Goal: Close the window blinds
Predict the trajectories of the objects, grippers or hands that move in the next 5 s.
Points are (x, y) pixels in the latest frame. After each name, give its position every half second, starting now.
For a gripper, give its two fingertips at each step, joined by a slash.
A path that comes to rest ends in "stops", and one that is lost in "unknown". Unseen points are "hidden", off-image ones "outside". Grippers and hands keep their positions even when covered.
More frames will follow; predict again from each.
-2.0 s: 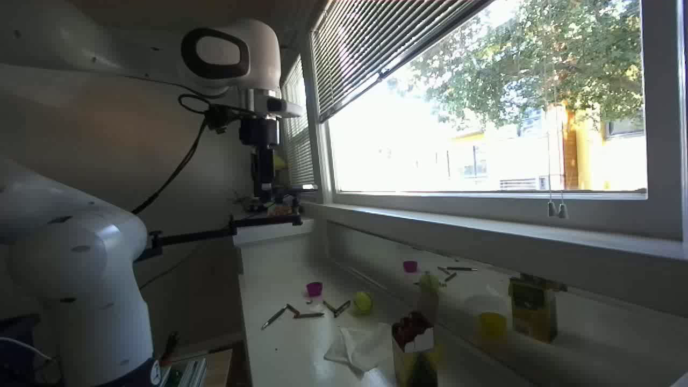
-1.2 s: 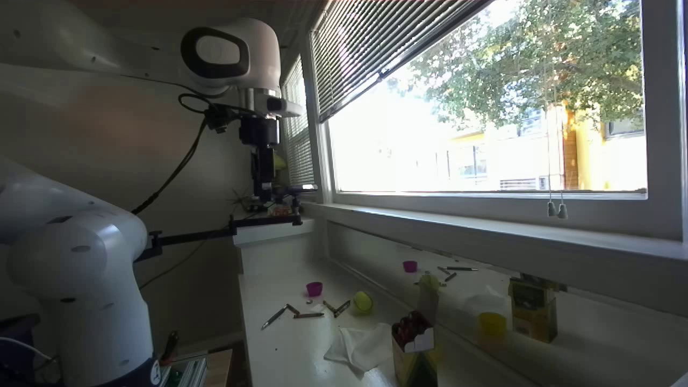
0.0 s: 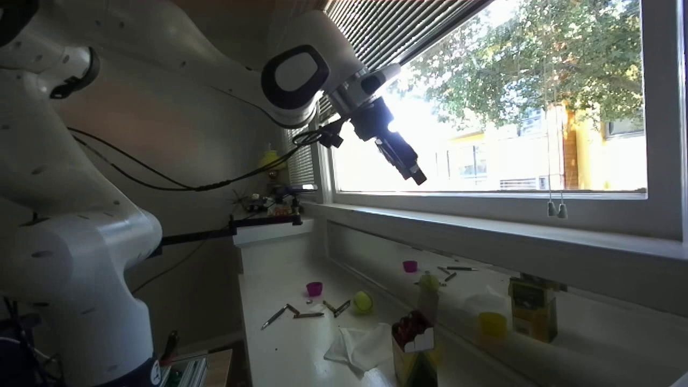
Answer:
blind pull cord with white tassels: (557, 209) (557, 209) (557, 209) (557, 209) (557, 209) (557, 209) (557, 209) (555, 209) (553, 209) (544, 206) (519, 206)
gripper: (422, 182)/(410, 177) (461, 182)/(448, 183) (482, 170)/(466, 174) (507, 182)/(490, 184) (516, 195)/(496, 195) (547, 197)/(522, 198) (565, 207)/(538, 205) (574, 215)/(557, 213) (568, 214)/(563, 213) (558, 203)/(554, 203) (534, 191)/(530, 192)

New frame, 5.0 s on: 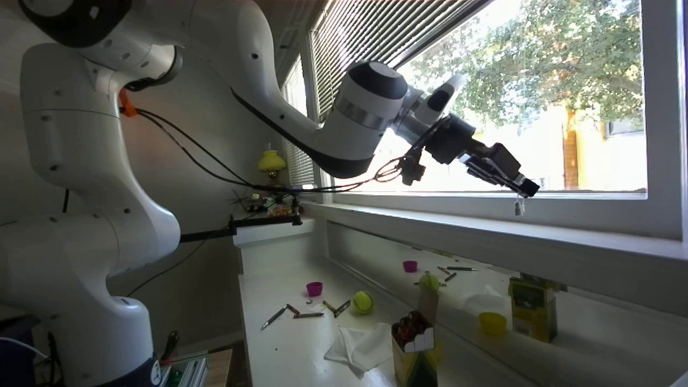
blind pull cord with white tassels: (519, 206) (529, 208) (542, 208) (552, 209) (555, 209) (565, 210) (558, 210) (552, 209) (562, 209) (558, 210) (552, 210)
gripper: (534, 191)/(530, 192) (545, 189)/(541, 191) (558, 198)/(554, 199) (568, 215)/(564, 214) (569, 214)/(555, 213) (569, 202)/(543, 203) (573, 197)/(548, 200) (572, 201)/(549, 204) (571, 203)/(551, 205) (572, 206)/(557, 208) (565, 213)/(561, 213)

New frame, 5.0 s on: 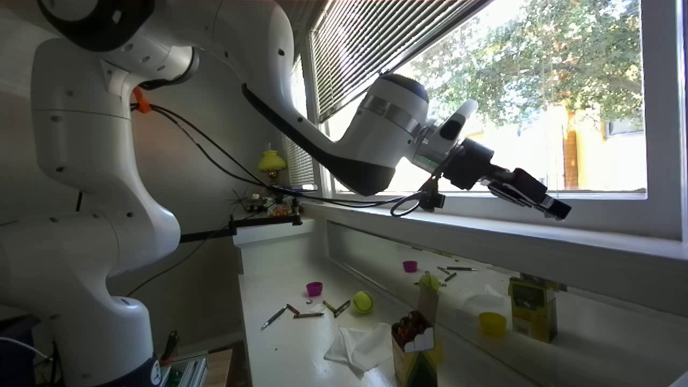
white slatted window blinds: (376, 41) (376, 41) (376, 41) (376, 41) (375, 41) (374, 40) (373, 40) (360, 37) stops
blind pull cord with white tassels: (552, 210) (542, 209) (513, 198) (453, 191) (416, 179) (391, 164) (365, 149) (357, 164) (356, 166) (359, 163) (365, 153)
gripper: (565, 213)/(561, 213) (558, 212)/(554, 212) (525, 192)/(521, 192) (457, 183)/(455, 182) (414, 178)/(412, 177) (386, 159)/(384, 159) (369, 150)/(366, 150) (358, 163)/(356, 162) (360, 169)/(358, 168) (363, 164)/(361, 164) (366, 152)/(364, 152)

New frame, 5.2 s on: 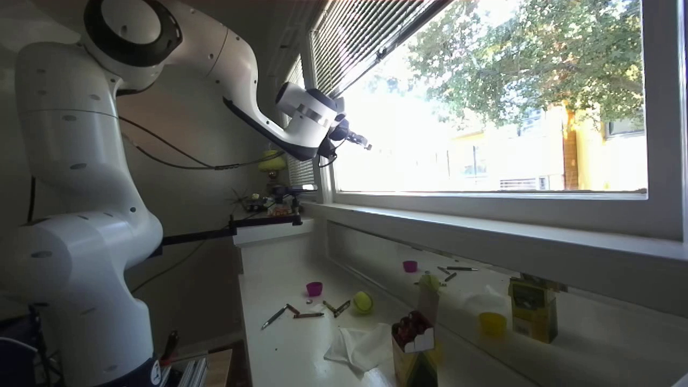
white slatted window blinds: (362, 38) (379, 42) (393, 44) (414, 46) (415, 46) (410, 46) (422, 49) (451, 57) (472, 71) (489, 80) (491, 95)
blind pull cord with white tassels: (369, 147) (380, 135) (377, 117) (385, 107) (382, 110) (372, 113) (364, 105) (373, 86) (386, 60) (389, 39) (399, 14)
gripper: (371, 146)/(369, 145) (384, 135)/(381, 134) (387, 122)/(385, 122) (393, 112)/(391, 112) (392, 117)/(390, 117) (380, 119)/(378, 118) (365, 108)/(363, 108) (376, 85)/(374, 86) (389, 59)/(386, 59) (393, 40)/(391, 40) (402, 12)/(400, 13)

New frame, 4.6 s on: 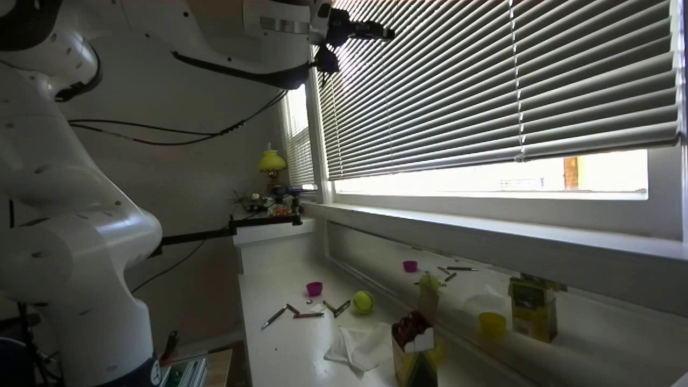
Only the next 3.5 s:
white slatted window blinds: (492, 82) (490, 98) (493, 106) (496, 112) stops
blind pull cord with white tassels: (389, 35) (401, 8) hidden hidden (415, 20) hidden hidden hidden
gripper: (393, 35)/(391, 36) (405, 7)/(402, 8) outside outside (418, 27)/(408, 32) (411, 83)/(398, 95) (398, 108)/(384, 126) (389, 111)/(373, 132)

